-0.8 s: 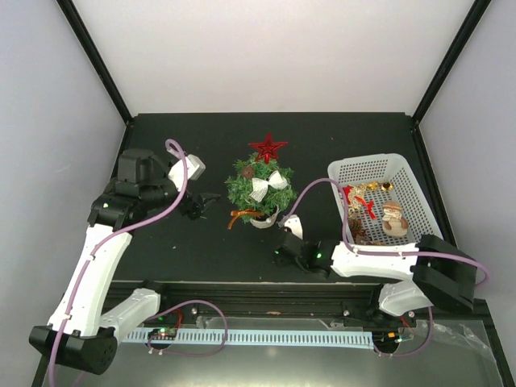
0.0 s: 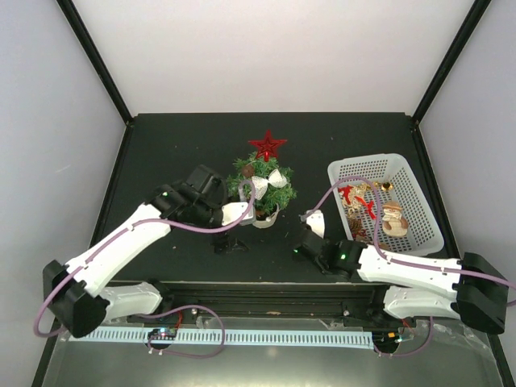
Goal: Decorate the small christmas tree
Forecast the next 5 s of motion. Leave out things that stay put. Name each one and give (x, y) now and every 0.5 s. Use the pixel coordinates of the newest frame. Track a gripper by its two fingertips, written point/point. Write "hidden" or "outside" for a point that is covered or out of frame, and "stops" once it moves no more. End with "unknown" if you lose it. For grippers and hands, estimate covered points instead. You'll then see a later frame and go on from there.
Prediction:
small golden-brown hanging ornament: hidden hidden hidden hidden hidden hidden hidden (281, 208) (280, 193) (280, 189) hidden
robot's left gripper: (246, 221)/(247, 251) (256, 227)/(255, 257) (252, 220)/(254, 249) (239, 210)/(245, 239) (229, 199)/(238, 226) (227, 194)/(238, 220) (230, 195)/(240, 222) (226, 197)/(236, 226) (221, 197)/(232, 227) stops
robot's right gripper: (297, 237)/(301, 237) (300, 240)/(304, 239) (301, 239)/(305, 239) (301, 239)/(305, 239) (300, 240)/(304, 240) (297, 234)/(300, 233) (286, 227)/(289, 226) (276, 215)/(279, 214) (278, 200)/(282, 199) (272, 198)/(276, 197) (270, 197)/(274, 195)

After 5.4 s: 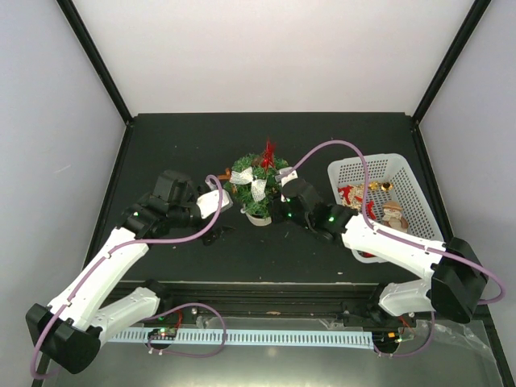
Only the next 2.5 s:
robot's left gripper: (220, 201)/(232, 229) (220, 201)/(233, 229) (220, 201)/(233, 229) (215, 202)/(228, 231) (192, 196)/(208, 228) (182, 208)/(200, 242)
robot's right gripper: (265, 199)/(274, 196) (265, 198)/(277, 194) (273, 191)/(286, 188) (281, 198)/(304, 193) (304, 212)/(333, 203) (354, 237)/(377, 219)

